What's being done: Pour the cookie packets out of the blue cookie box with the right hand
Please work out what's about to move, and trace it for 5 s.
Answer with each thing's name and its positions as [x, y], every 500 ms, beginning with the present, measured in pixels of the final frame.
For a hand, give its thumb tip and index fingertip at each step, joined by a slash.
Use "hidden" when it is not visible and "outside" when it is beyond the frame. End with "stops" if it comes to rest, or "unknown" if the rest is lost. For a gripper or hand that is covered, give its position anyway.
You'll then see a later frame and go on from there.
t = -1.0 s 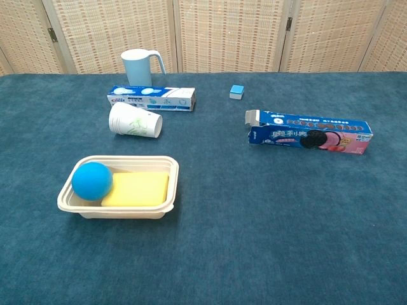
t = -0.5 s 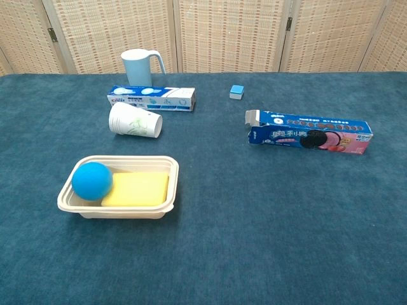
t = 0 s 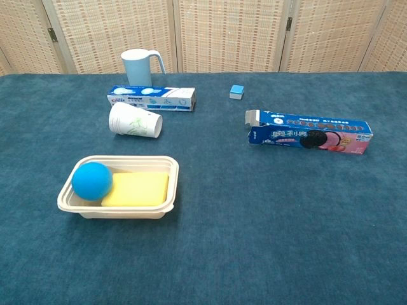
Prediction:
blue and pink cookie box: [310, 132] [310, 132] [310, 132] [311, 133] [313, 131] [337, 117] [373, 92] [390, 79] [383, 66] [347, 76] [310, 112]
right robot hand: outside [406, 137]/[383, 96] [379, 140]/[363, 108] [363, 141]/[354, 117] [358, 140]/[355, 119] [384, 116]/[378, 94] outside outside outside outside [349, 110]/[351, 76]

